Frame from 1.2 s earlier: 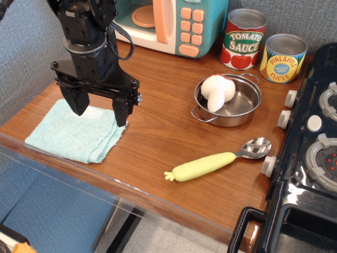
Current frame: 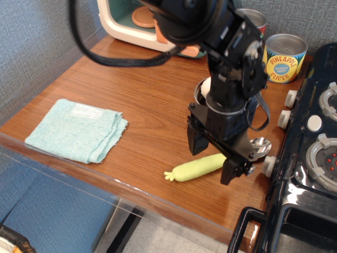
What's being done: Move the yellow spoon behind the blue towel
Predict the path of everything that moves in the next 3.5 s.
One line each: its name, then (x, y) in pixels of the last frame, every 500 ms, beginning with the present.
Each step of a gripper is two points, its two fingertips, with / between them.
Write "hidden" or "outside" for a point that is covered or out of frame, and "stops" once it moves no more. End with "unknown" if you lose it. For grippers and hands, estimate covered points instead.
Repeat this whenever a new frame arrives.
yellow-handled spoon: (218, 161) (212, 165) (205, 169) (174, 112) (122, 73) (105, 72) stops
black robot gripper: (194, 154)/(225, 184) (195, 162)/(217, 183) (195, 169)/(210, 182) (163, 112)/(181, 121) (113, 76)/(129, 82) (95, 75)/(113, 82) (93, 75)/(118, 84) (90, 46)/(120, 55)

